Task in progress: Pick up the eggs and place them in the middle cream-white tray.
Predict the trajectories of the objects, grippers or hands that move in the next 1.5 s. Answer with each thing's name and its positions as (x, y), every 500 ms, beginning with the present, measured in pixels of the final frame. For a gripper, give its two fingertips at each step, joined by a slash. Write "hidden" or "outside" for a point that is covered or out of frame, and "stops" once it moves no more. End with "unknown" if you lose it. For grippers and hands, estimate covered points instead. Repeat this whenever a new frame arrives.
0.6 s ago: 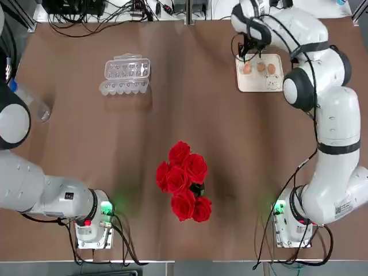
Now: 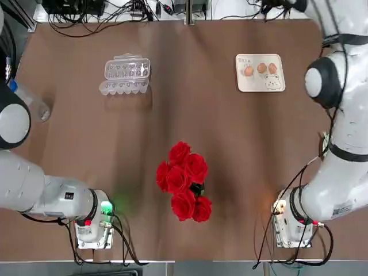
right gripper: (265, 16)/(285, 16) outside (309, 7)/(331, 6) (312, 17)/(333, 16)

